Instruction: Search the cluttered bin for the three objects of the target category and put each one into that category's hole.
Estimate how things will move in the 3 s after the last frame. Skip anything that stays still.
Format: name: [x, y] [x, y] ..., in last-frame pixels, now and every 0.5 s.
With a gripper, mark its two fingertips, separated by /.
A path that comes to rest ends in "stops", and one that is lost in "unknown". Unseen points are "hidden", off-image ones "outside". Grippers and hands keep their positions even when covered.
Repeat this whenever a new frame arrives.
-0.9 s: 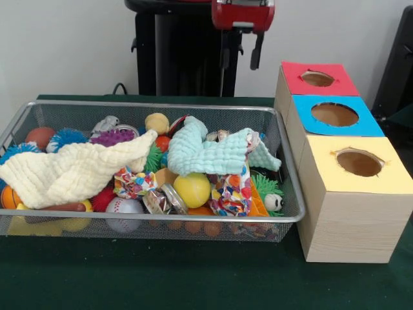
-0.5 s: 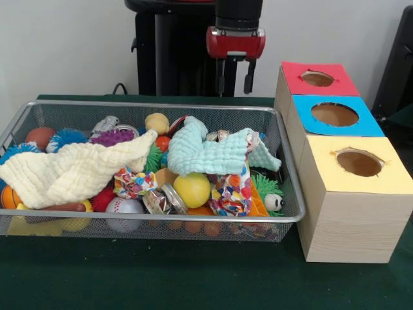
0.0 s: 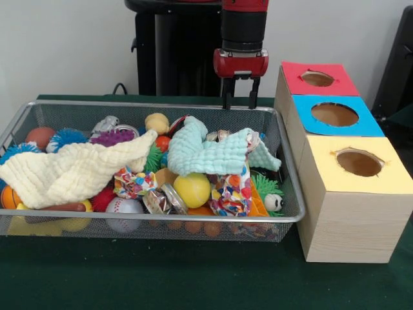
gripper: [246, 107]/[228, 108] [246, 106]/[228, 107] [246, 106]/[228, 106] [248, 98]/[229, 98] [250, 94]/[231, 94] [254, 113]/[235, 113] [254, 125]/[236, 126]

